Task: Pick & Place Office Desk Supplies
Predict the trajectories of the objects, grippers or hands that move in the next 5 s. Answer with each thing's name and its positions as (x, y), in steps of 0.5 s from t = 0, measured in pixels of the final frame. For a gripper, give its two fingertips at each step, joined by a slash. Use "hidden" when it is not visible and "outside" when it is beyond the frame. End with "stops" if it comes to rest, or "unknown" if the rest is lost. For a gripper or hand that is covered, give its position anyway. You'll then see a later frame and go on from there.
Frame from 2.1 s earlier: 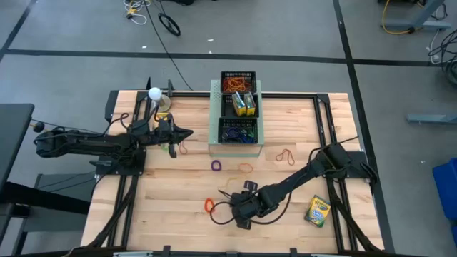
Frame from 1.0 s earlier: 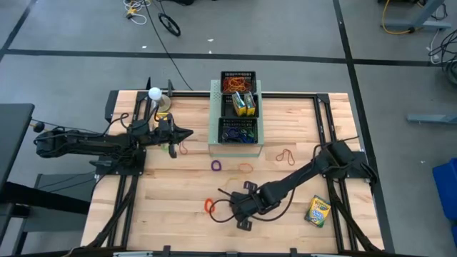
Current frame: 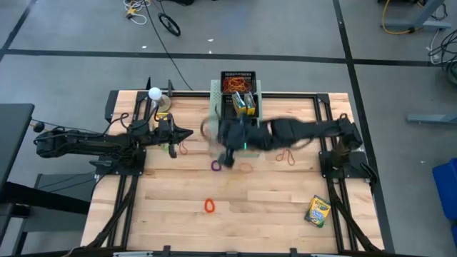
red rubber band: (215, 143) (226, 83) (233, 75) (234, 81) stops
robot's right gripper: (218, 137)/(218, 137) (231, 78)/(231, 78) (238, 72)/(238, 71) (238, 74)/(239, 74) (236, 77)/(239, 73) (243, 87)/(243, 86) (242, 101)/(242, 101) (236, 132)/(236, 131) (239, 165)/(239, 165) (242, 175)/(242, 175) (242, 178)/(242, 178)

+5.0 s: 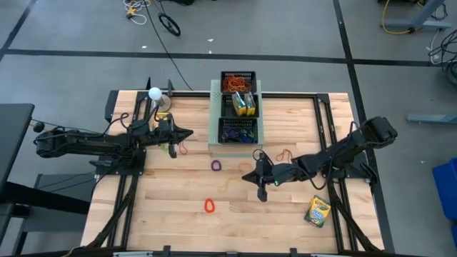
robot's right gripper: (242, 178)/(242, 178) (243, 181)/(243, 180) (245, 181)/(245, 181) (245, 181)/(245, 181) (244, 176)/(244, 176) (236, 172)/(236, 172) (234, 166)/(234, 166) (234, 173)/(234, 173) (241, 186)/(241, 186) (249, 182)/(250, 181) (250, 178)/(252, 172)

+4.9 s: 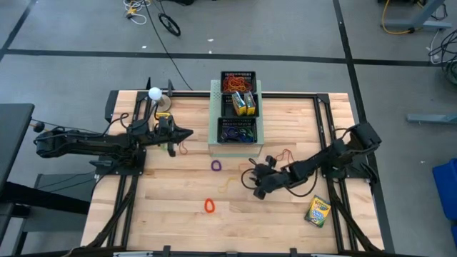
orange rubber band: (246, 168) (246, 168) (246, 168) (246, 168) hidden hidden hidden hidden hidden hidden (261, 161)
robot's right gripper: (250, 178)/(252, 173) (248, 174)/(250, 170) (246, 176)/(248, 170) (246, 175)/(248, 169) (247, 174)/(247, 171) (250, 184)/(250, 184) (259, 193)/(259, 189) (259, 190)/(260, 186) (259, 190)/(259, 190) (255, 188)/(255, 187) (261, 182)/(263, 178)

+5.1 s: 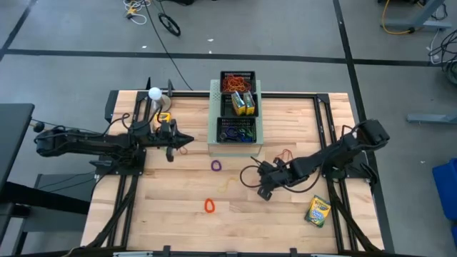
orange rubber band: (261, 161) hidden hidden hidden (242, 84) (236, 77) (234, 81) stops
robot's left gripper: (194, 138)/(194, 139) (194, 140)/(194, 141) (194, 140)/(194, 141) (194, 140)/(194, 141) (194, 140)/(194, 141) (194, 141)/(194, 141) (194, 141)/(194, 142) (194, 138)/(194, 139) (195, 137)/(195, 137) (183, 123)/(183, 123) (164, 120)/(164, 120)
robot's right gripper: (260, 182)/(262, 178) (260, 181)/(260, 180) (253, 186)/(253, 186) (239, 172)/(239, 172) (233, 103)/(233, 103) (240, 73)/(240, 73) (237, 77)/(237, 77) (241, 75)/(244, 70) (260, 96)/(261, 96) (267, 120)/(268, 120) (264, 135)/(264, 135)

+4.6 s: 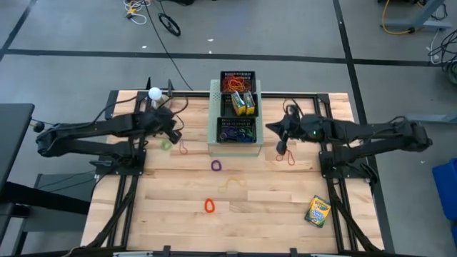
yellow crayon box: hidden hidden hidden (169, 133) (171, 133) (172, 136) (173, 139) (175, 142) (175, 141) (176, 136) (181, 136)
robot's left gripper: (176, 122)/(176, 122) (162, 120)/(162, 120) (172, 130)/(172, 130) (177, 129)/(178, 132) (174, 121)/(175, 128) (175, 123)/(175, 128) (175, 131)/(175, 132) (177, 132)/(178, 137) (176, 131)/(176, 131) (173, 125)/(173, 125) (177, 129)/(177, 129)
robot's right gripper: (266, 125)/(266, 125) (264, 136)/(264, 136) (264, 137)/(264, 137) (264, 137)/(264, 137) (265, 139)/(265, 138) (265, 140)/(265, 140) stops

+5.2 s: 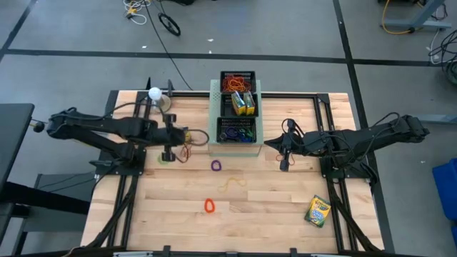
yellow crayon box: (183, 136) (183, 136) (183, 135) (183, 136) hidden hidden hidden hidden (204, 179) (202, 176) hidden
robot's left gripper: (182, 136)/(182, 136) (180, 131)/(181, 137) (180, 125)/(181, 136) (179, 133)/(179, 137) (182, 150)/(180, 155) (197, 172)/(193, 174) (202, 175)/(198, 177) (205, 174)/(198, 179) (204, 165)/(199, 173) (197, 167)/(196, 173) (206, 172)/(206, 172)

